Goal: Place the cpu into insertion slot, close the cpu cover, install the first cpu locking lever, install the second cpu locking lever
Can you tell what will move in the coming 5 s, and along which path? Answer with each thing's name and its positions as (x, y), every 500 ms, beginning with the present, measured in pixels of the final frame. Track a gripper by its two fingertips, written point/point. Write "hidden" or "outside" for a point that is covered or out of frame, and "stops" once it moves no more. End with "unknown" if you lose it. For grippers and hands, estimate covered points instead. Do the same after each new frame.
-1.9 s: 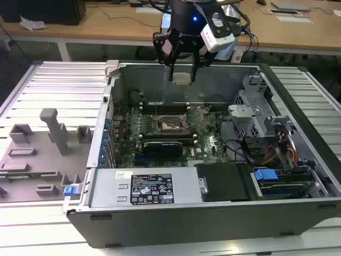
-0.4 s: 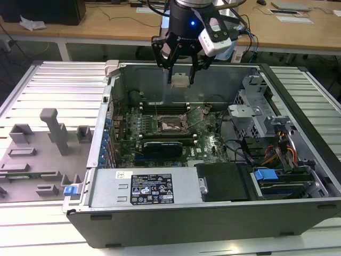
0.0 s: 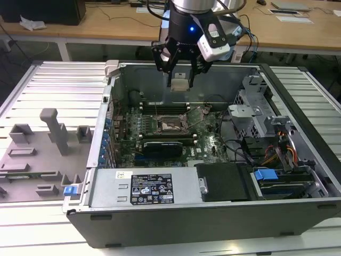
square silver CPU: (180, 85) (180, 87) (179, 90) (179, 92) (178, 95) (178, 98) (177, 100) stops
gripper: (189, 85)/(170, 84) (188, 88)/(170, 87) (188, 90)/(170, 89) (187, 93)/(170, 92) (187, 95)/(170, 94) (186, 99)/(169, 98) (186, 100)/(169, 100) (187, 101)/(170, 99) (188, 102)/(171, 99) stops

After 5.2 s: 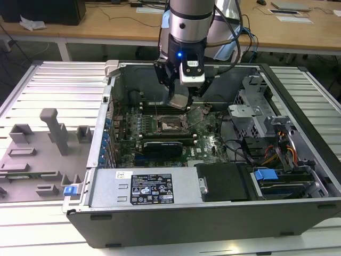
gripper: (188, 104)/(173, 99) (188, 105)/(173, 99) (189, 106)/(174, 99) (189, 107)/(176, 99) (189, 108)/(177, 99) (188, 109)/(178, 99) (188, 110)/(179, 100) (188, 110)/(179, 100) (188, 111)/(180, 100) (187, 112)/(181, 101) (186, 115)/(182, 103)

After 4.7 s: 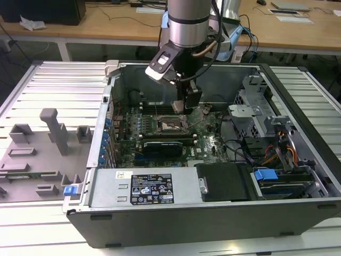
square silver CPU: (181, 107) (181, 108) (180, 110) (180, 112) (180, 113) (180, 115) (180, 115) (179, 116) (178, 117) (177, 117) (174, 117)
gripper: (187, 113)/(182, 102) (185, 116)/(182, 105) (185, 118)/(182, 106) (184, 119)/(181, 108) (184, 120)/(181, 109) (184, 121)/(181, 110) (184, 122)/(181, 111) (183, 123)/(181, 112) (183, 123)/(180, 112) (180, 124)/(178, 113) (177, 125)/(175, 114)

